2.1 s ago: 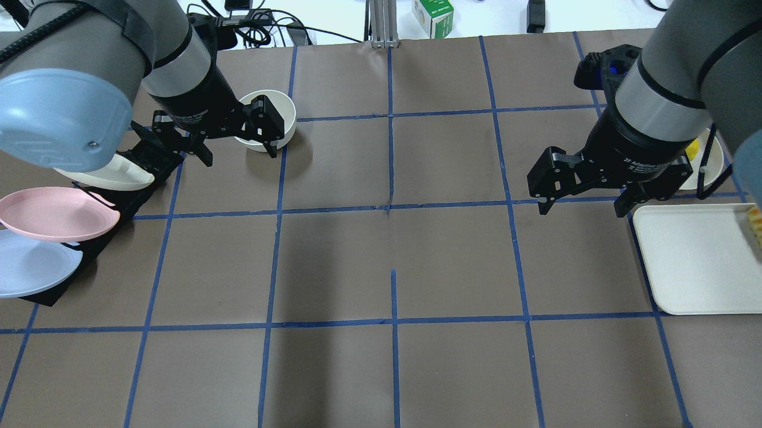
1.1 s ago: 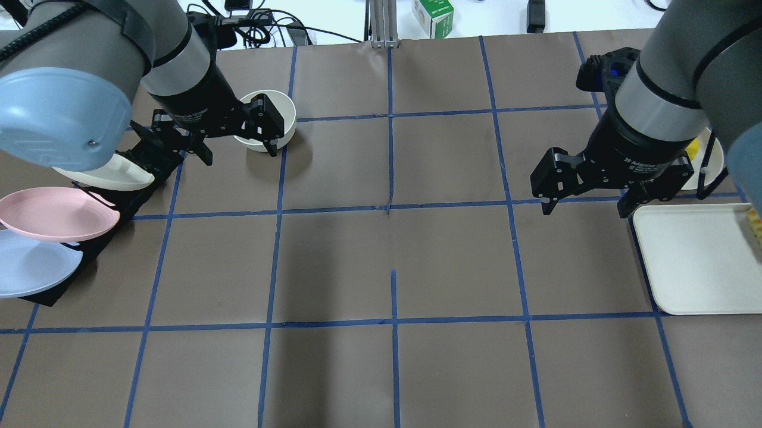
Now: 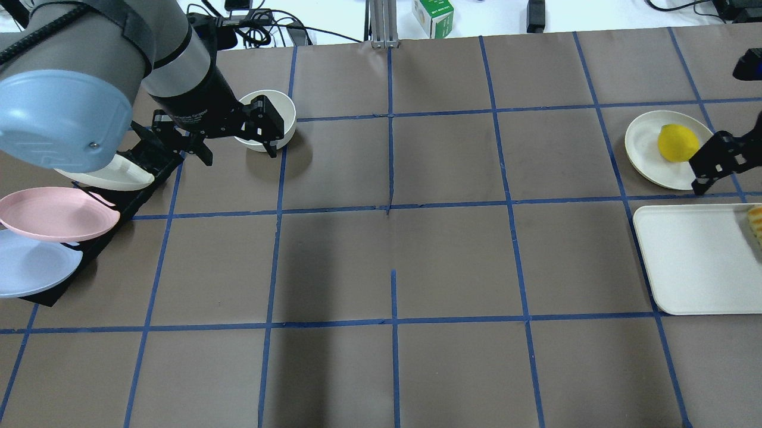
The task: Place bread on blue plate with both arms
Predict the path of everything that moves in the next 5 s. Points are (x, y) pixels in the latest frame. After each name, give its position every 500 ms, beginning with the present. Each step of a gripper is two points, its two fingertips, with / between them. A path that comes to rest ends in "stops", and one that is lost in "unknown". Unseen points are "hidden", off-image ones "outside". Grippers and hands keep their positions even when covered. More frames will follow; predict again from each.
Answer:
ridged golden bread: (757, 224) (757, 224) (757, 224) (757, 224) (757, 224) (758, 224) (759, 224) (759, 216) (757, 196) (734, 197) (692, 189)
robot's left gripper: (215, 162)/(273, 155) (173, 151)/(232, 154) (48, 154)/(116, 152) outside/(9, 178) outside outside outside outside outside outside outside
robot's right gripper: (699, 191)/outside outside outside outside outside (761, 237)/outside outside outside outside (732, 187)/(738, 186) (679, 178)/(684, 177)

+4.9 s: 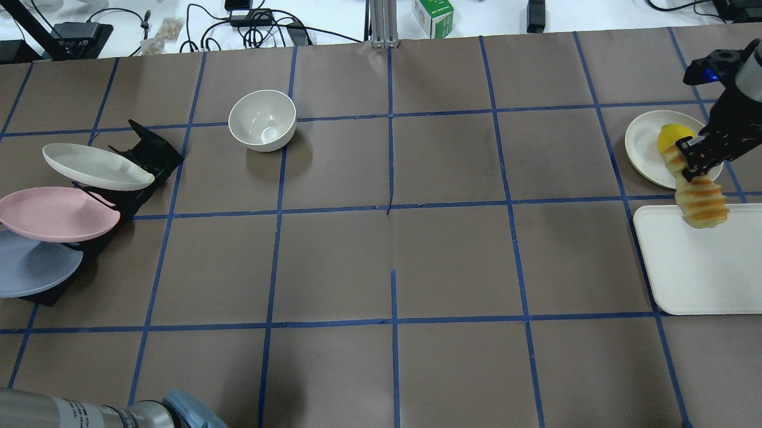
blue plate: (21, 263) (21, 262) (10, 262) (4, 262) hidden (18, 195) (87, 158) (215, 142) (307, 149) (363, 173) (380, 192)
ridged golden bread: (697, 189) (676, 189) (666, 187) (646, 185) (631, 184) (624, 183) (620, 180) (610, 177) (584, 176) (556, 179) (532, 182)
robot's left gripper: outside outside outside outside outside outside (31, 177)/(31, 177) (162, 162)/(162, 162) (264, 165)/(264, 165) (318, 191)/(318, 191) (341, 211)/(341, 211)
robot's right gripper: (688, 178)/(694, 177) (667, 179)/(673, 178) (662, 178)/(668, 177) (639, 174)/(645, 173) (626, 173)/(632, 173) (618, 172)/(624, 172) (617, 169)/(623, 169) (606, 167)/(612, 167) (580, 165)/(586, 165) (554, 167)/(560, 168) (542, 168)/(548, 169)

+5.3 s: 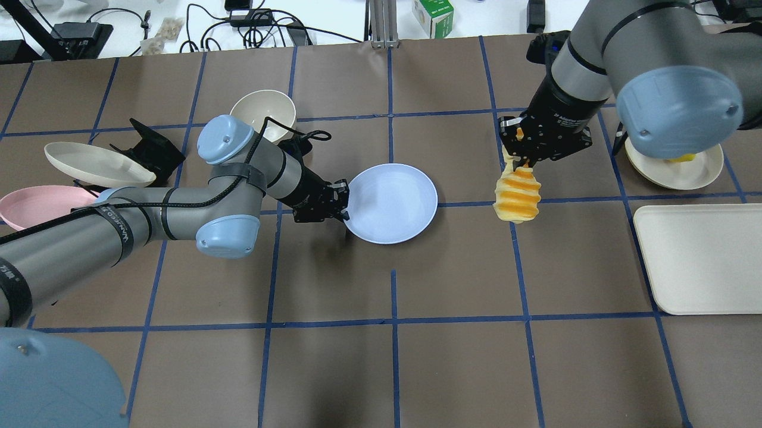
ridged golden bread: (517, 184) (472, 179) (428, 180) (402, 195) (391, 203) (385, 208) (387, 211) stops
robot's left gripper: (347, 219)/(347, 219) (331, 206)/(348, 197) (284, 157)/(324, 136) (245, 143)/(296, 119) (204, 154)/(263, 138) (174, 165)/(238, 158) (181, 156)/(243, 147) (186, 134)/(246, 124) stops
robot's right gripper: (516, 169)/(523, 169) (473, 164)/(479, 165) (424, 163)/(429, 163) (399, 179)/(404, 179) (388, 184)/(392, 184) (382, 201)/(388, 201) (371, 207)/(393, 207) (368, 192)/(411, 192) (429, 142)/(476, 146) (497, 140)/(556, 148) (528, 146)/(594, 155)

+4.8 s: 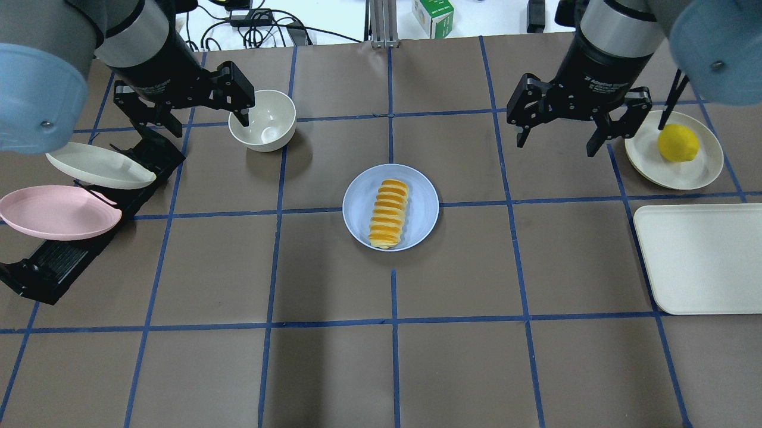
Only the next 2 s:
robot's right gripper: (520, 144)/(585, 153) (527, 148)/(593, 157) (529, 152)/(595, 161) (532, 154)/(600, 163) (534, 167)/(602, 175)

